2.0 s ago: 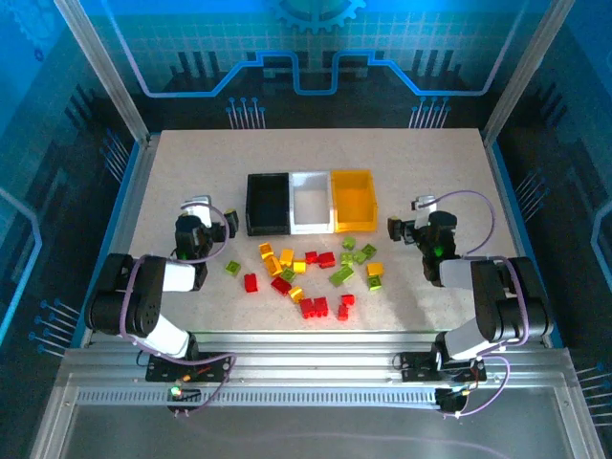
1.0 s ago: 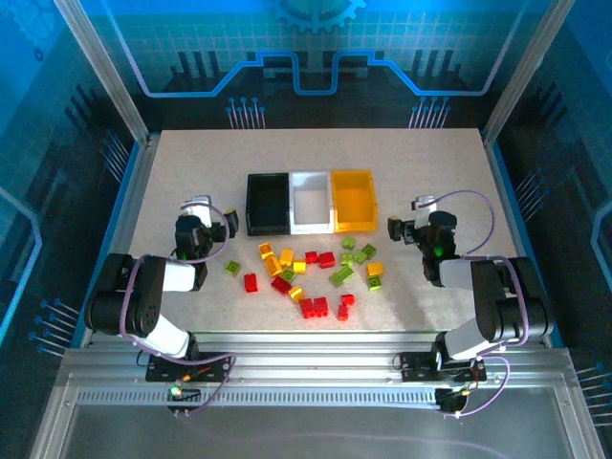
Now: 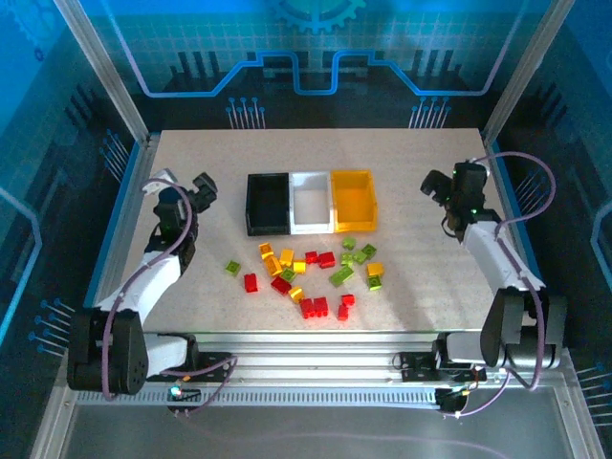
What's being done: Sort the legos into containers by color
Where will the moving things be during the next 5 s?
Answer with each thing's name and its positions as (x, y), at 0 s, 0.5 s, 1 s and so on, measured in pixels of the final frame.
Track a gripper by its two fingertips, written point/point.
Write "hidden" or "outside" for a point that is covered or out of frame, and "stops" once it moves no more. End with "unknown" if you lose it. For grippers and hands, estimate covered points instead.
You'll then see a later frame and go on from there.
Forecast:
yellow lego brick: (375, 269) (375, 269) hidden (374, 270) (367, 258) (318, 220) (313, 204) (315, 202) stops
small green lego brick: (232, 268) (232, 268) (232, 268) (232, 268) (232, 268) (232, 268) hidden hidden hidden hidden (269, 200)
robot's left gripper: (173, 196)/(200, 177) (193, 207)/(211, 183) (229, 246)/(251, 227) (230, 255)/(252, 235) (230, 257)/(252, 237) (222, 268)/(244, 249) (218, 281)/(239, 264) (223, 280)/(241, 266) (224, 280)/(234, 273) (241, 236)/(250, 230) (265, 199)/(277, 193)
robot's right gripper: (434, 180)/(464, 198) (387, 226)/(415, 235) (365, 274)/(392, 275) (363, 265)/(381, 264) (368, 259)/(381, 259) (304, 206)/(316, 203) (292, 197)/(312, 193) (303, 199)/(325, 196) (319, 217)/(341, 213) (329, 222)/(351, 220) (337, 232)/(361, 231)

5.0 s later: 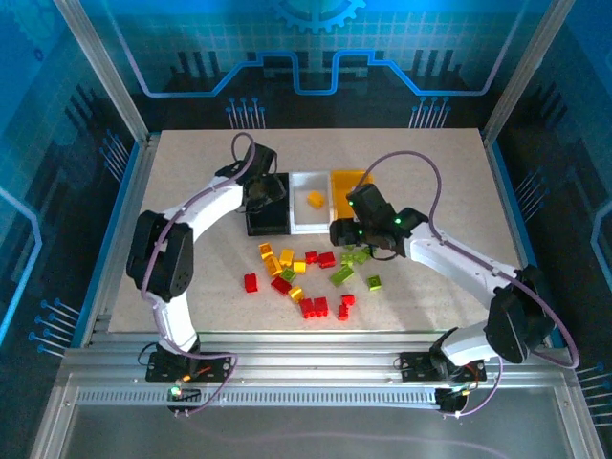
small red lego brick: (348, 299) (348, 299) (348, 299) hidden (344, 208) stops
small red lego brick: (342, 313) (342, 313) (342, 313) (342, 313) (342, 313) (342, 313) (342, 313) hidden (348, 296) hidden (362, 216)
robot's left gripper: (265, 199)/(278, 193) (264, 194)/(294, 180) (243, 250)/(273, 237) (239, 252)/(269, 239) (234, 264)/(263, 250) (232, 267)/(262, 253) (228, 273)/(258, 259) (229, 275)/(258, 260) stops
robot's right gripper: (337, 233)/(361, 231) (340, 287)/(366, 282) (340, 299)/(357, 295) (342, 274)/(353, 271) (349, 200)/(361, 201) (340, 210)/(365, 210) (341, 308)/(366, 299) (338, 315)/(359, 307) (343, 305)/(352, 301) (351, 205)/(361, 205) (341, 198)/(361, 198)

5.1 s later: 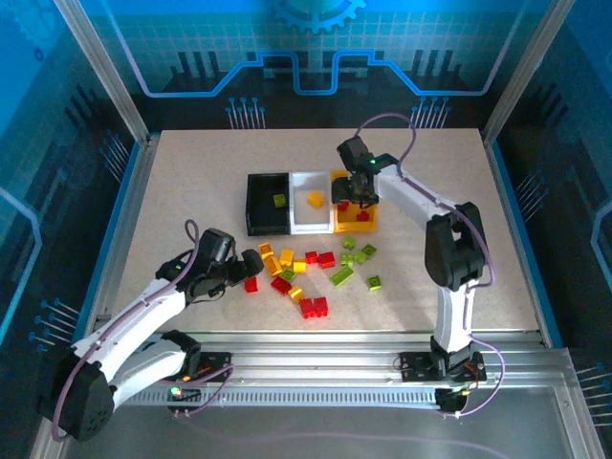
small green lego brick: (374, 282) (374, 282) (373, 284) (348, 262) (314, 242) (280, 223) (260, 211) hidden hidden hidden hidden
robot's left gripper: (227, 280)/(256, 264) (225, 278)/(254, 262) (228, 280)/(256, 263) (224, 280)/(252, 262) (218, 283)/(245, 264) (219, 285)/(246, 267) (235, 288)/(259, 279) (245, 285)/(256, 282) (303, 232)/(313, 231) (352, 197)/(364, 196) (342, 201)/(371, 198)
robot's right gripper: (340, 197)/(363, 197) (360, 268)/(388, 266) (365, 284)/(384, 282) (344, 259)/(354, 257) (267, 207)/(277, 204) (252, 210)/(272, 205) (273, 202)/(294, 197) (314, 225)/(336, 222) (364, 233)/(387, 235) (372, 251)/(395, 253) (366, 257)/(390, 259)

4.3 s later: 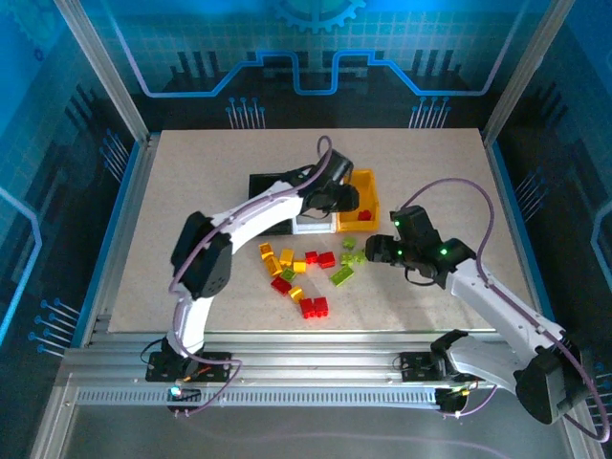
red lego brick: (320, 307) (320, 307) (320, 307) (320, 307) (323, 308) (332, 306) hidden hidden (346, 209) stops
robot's left gripper: (343, 203)/(353, 202) (348, 199)/(371, 197) (319, 212)/(350, 208) (257, 270)/(288, 264) (248, 271)/(280, 264) (248, 272)/(280, 264) (246, 273)/(278, 265) (245, 274)/(277, 266) (245, 275)/(277, 267) (246, 271)/(270, 264) (256, 253)/(277, 247)
robot's right gripper: (371, 247)/(394, 250) (370, 255)/(394, 258) (346, 275)/(370, 272) (316, 297)/(336, 288) (314, 306)/(332, 296) (329, 307)/(348, 298) (335, 300)/(345, 296) (354, 205)/(365, 205) (345, 198)/(362, 199) (335, 203)/(358, 203) (334, 223)/(357, 221)

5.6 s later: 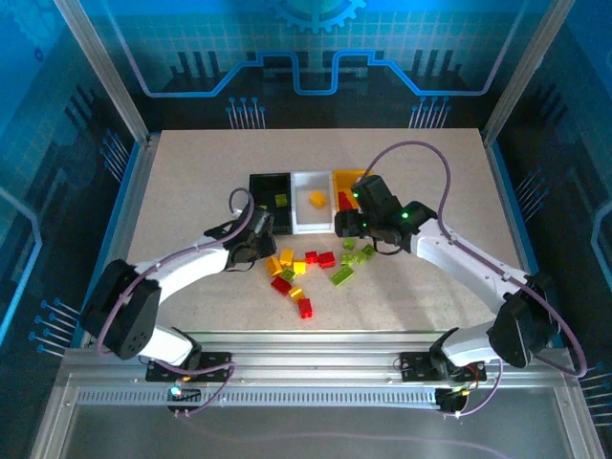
yellow lego brick: (274, 266) (274, 266) (274, 266) (274, 266) (274, 266) (274, 266) (272, 266) (284, 243) (311, 209) (317, 211) (323, 212)
robot's left gripper: (259, 247)/(268, 244) (307, 198)/(316, 197) (306, 203)/(329, 199) (272, 239)/(302, 234) (261, 265)/(283, 256) (268, 265)/(280, 259) (267, 267)/(275, 263) (274, 234)/(283, 231) (303, 200)/(312, 199) (304, 199)/(331, 198) (268, 230)/(300, 225)
robot's right gripper: (342, 223)/(366, 222) (359, 237)/(383, 237) (361, 237)/(385, 238) (362, 239)/(386, 241) (359, 240)/(383, 241) (360, 240)/(383, 241) (360, 240)/(384, 241) (359, 239)/(383, 241) (362, 241)/(386, 243) (362, 249)/(386, 252) (339, 273)/(362, 277)

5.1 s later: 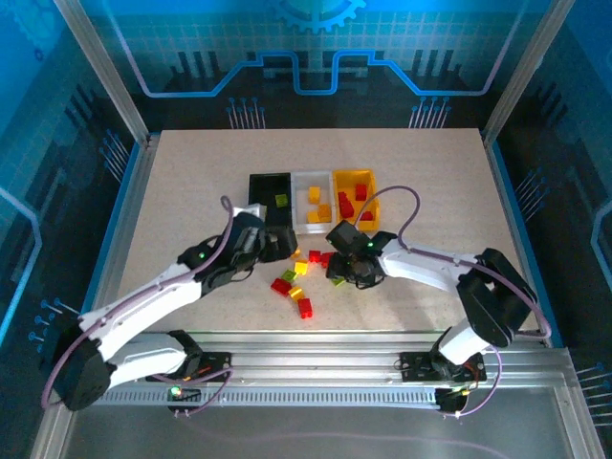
long green lego brick: (341, 275) (343, 276) (346, 277) (317, 248) (295, 230) (281, 221) (272, 216) stops
red lego brick: (305, 308) (305, 308) (305, 308) (305, 308) (305, 308) (305, 308) (305, 308) (305, 308) (310, 307) (324, 289) (353, 215)
robot's left gripper: (259, 243)/(291, 238) (245, 260)/(276, 254) (243, 262)/(274, 256) (231, 271)/(262, 263) (223, 280)/(255, 270) stops
robot's right gripper: (335, 272)/(359, 277) (332, 272)/(354, 279) (344, 276)/(354, 279) (311, 246)/(321, 244) (256, 212)/(266, 209) (251, 205)/(272, 200) (275, 224)/(300, 218) (294, 301)/(318, 288) (299, 311)/(314, 301) (314, 294)/(323, 289) (349, 203)/(359, 203)

